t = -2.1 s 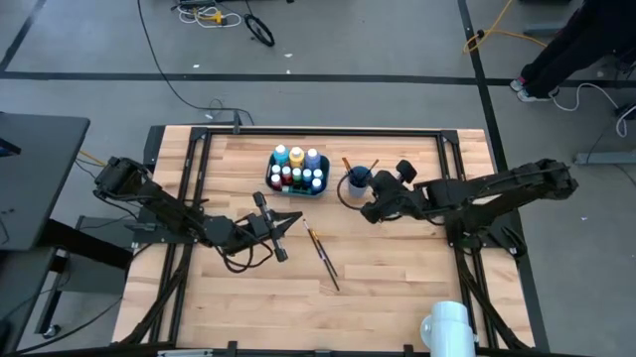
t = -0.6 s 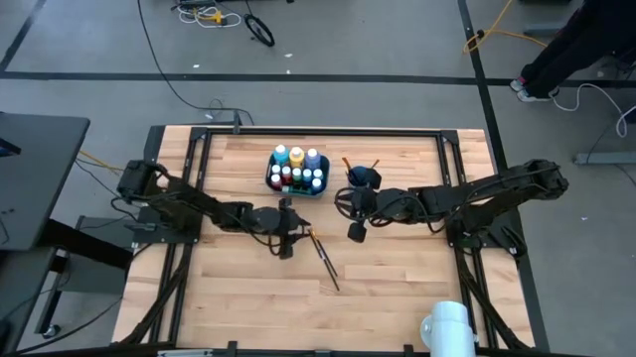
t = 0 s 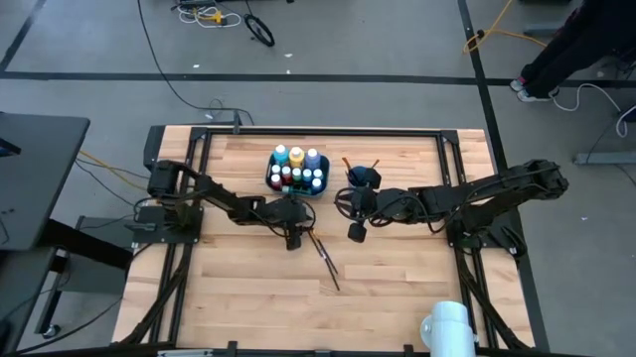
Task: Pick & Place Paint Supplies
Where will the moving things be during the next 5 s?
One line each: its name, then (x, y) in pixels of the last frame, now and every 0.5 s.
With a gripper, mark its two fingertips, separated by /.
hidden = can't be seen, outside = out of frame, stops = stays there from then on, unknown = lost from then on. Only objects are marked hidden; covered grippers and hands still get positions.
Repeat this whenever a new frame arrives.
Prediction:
thin black paintbrush: (313, 240) (310, 240) (308, 242) (308, 242) (307, 242) (312, 241) (317, 240) (320, 232) (320, 212) (320, 204) (321, 201)
paintbrush with orange bristles: (325, 251) (328, 254) (328, 254) (328, 254) (328, 254) (329, 257) (331, 260) stops
paintbrush with silver ferrule: (329, 269) (329, 270) (329, 270) (329, 270) (329, 270) (326, 274) (323, 278) (319, 283) (316, 289) (312, 293) (309, 296)
robot's left gripper: (310, 221)/(310, 230) (307, 231)/(308, 239) (302, 234)/(302, 243) (297, 230)/(296, 239) (294, 228)/(293, 237) (289, 238)/(289, 239) (295, 240)/(294, 241) (298, 239)/(298, 239) (305, 220)/(304, 228) (306, 202)/(307, 211) (305, 191)/(306, 199)
robot's right gripper: (335, 202)/(336, 197) (335, 202)/(336, 198) (335, 202)/(336, 198) (335, 202)/(336, 198) (335, 202)/(336, 198) (335, 202)/(336, 198) (334, 204)/(335, 200) (317, 225)/(317, 221) (316, 219)/(316, 214) stops

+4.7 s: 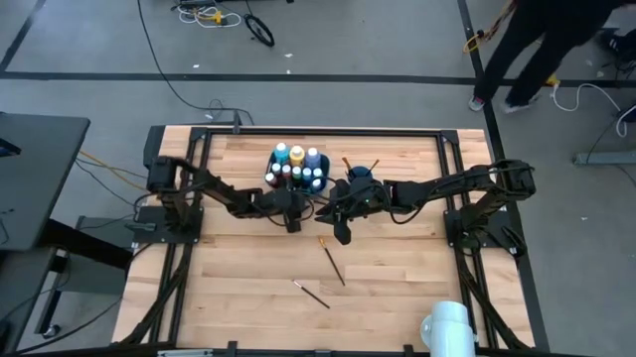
robot's left gripper: (306, 196)/(307, 205) (308, 198)/(308, 206) (307, 195)/(307, 204) (304, 202)/(304, 210) (306, 208)/(306, 217) (310, 203)/(309, 211) (308, 197)/(308, 205) (308, 203)/(308, 211) (305, 206)/(305, 214) (285, 206)/(285, 216) (285, 207)/(284, 216)
robot's right gripper: (315, 219)/(316, 214) (315, 219)/(316, 214) (315, 219)/(316, 214) (315, 219)/(316, 214) (316, 220)/(316, 215) (323, 221)/(325, 216) (322, 223)/(325, 218) (320, 226)/(321, 223) (301, 231)/(302, 223) (301, 226)/(301, 219) (300, 220)/(300, 212)

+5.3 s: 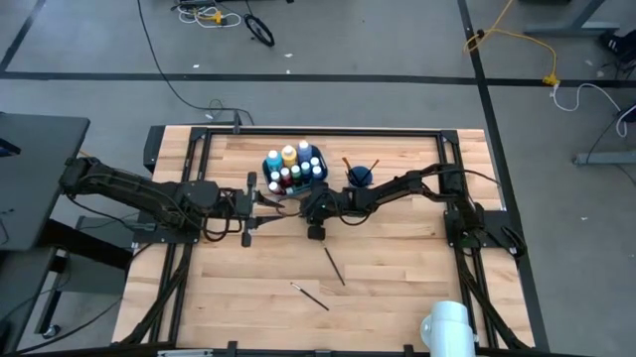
thin black paintbrush: (316, 206) (319, 205) (321, 205) (322, 205) (322, 209) (319, 228) (319, 229) (319, 229) (321, 226) (327, 219) (336, 206)
robot's right gripper: (300, 215)/(300, 208) (301, 203)/(303, 196) (304, 210)/(306, 203) (309, 209)/(311, 204) (309, 214)/(309, 213) (306, 227)/(306, 227) (300, 221)/(302, 214) (301, 226)/(303, 218) (301, 225)/(302, 220) (302, 228)/(303, 228) (313, 187)/(313, 187)

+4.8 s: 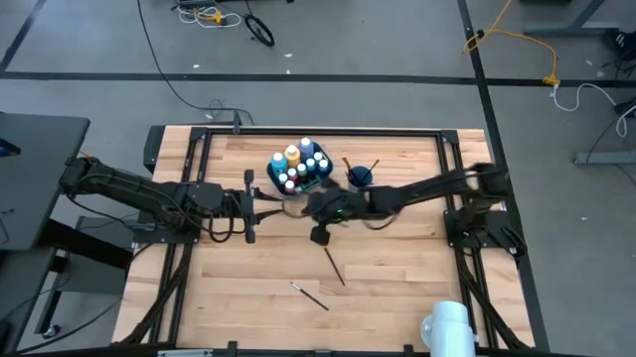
thin black paintbrush: (330, 215) (345, 191) (358, 171) stops
robot's right gripper: (302, 215)/(302, 215) (331, 162)/(331, 162) (346, 153)/(346, 153) (346, 145)/(346, 145) (344, 150)/(344, 150) (341, 152)/(344, 149) (318, 188)/(321, 181) (316, 228)/(320, 218) (320, 242)/(324, 233) (323, 241)/(325, 236) (320, 239)/(320, 239)

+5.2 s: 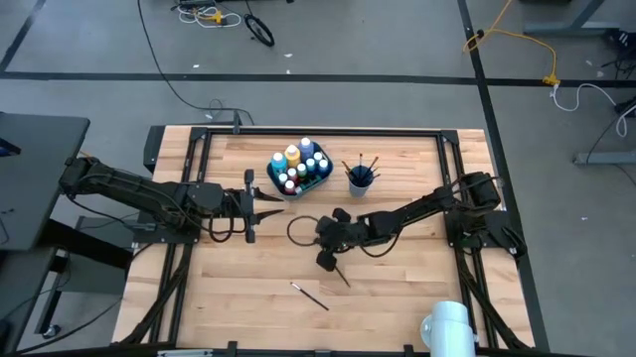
paintbrush with orange bristles: (335, 265) (329, 255) hidden hidden hidden (358, 174) stops
robot's left gripper: (283, 200)/(283, 209) (283, 200)/(283, 209) (283, 200)/(283, 209) (283, 200)/(283, 209) (283, 200)/(283, 209) (283, 201)/(283, 209) (284, 211)/(283, 220) (290, 257)/(286, 265) (296, 277)/(293, 285) (300, 281)/(297, 288) (300, 281)/(297, 288)
robot's right gripper: (316, 241)/(316, 241) (311, 236)/(311, 236) (334, 195)/(334, 195) (369, 141)/(369, 141) (363, 139)/(363, 139) (354, 161)/(355, 160) (341, 173)/(347, 166) (332, 197)/(334, 190) (333, 212)/(334, 206) (334, 217)/(335, 211) (334, 217)/(335, 211)

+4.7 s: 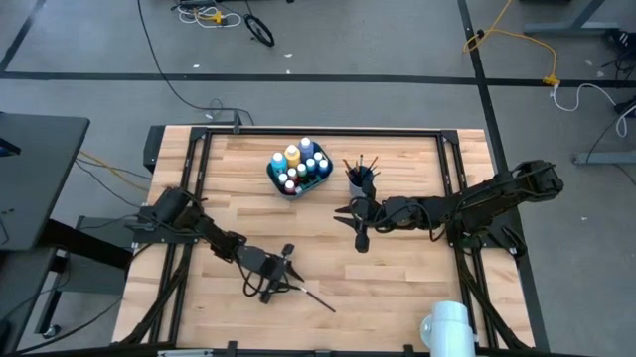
paintbrush with silver ferrule: (316, 298) (318, 296) (320, 294) (321, 292) (323, 289) (331, 281) (342, 269) (347, 265) (348, 257) (343, 227) (357, 161)
robot's left gripper: (303, 282)/(300, 289) (300, 280)/(297, 287) (306, 281)/(303, 288) (301, 282)/(301, 282) (303, 283)/(303, 283) (311, 277)/(311, 277) (323, 261)/(323, 261) (330, 262)/(329, 262) (335, 257)/(335, 259) (306, 238)/(307, 239) (294, 240)/(294, 241)
robot's right gripper: (334, 217)/(335, 211) (334, 217)/(335, 211) (334, 217)/(335, 211) (334, 217)/(335, 211) (335, 242)/(334, 237) (331, 272)/(330, 263) (332, 277)/(331, 266) (332, 268)/(332, 265) (330, 265)/(330, 262) (323, 224)/(324, 222) (346, 156)/(348, 154)

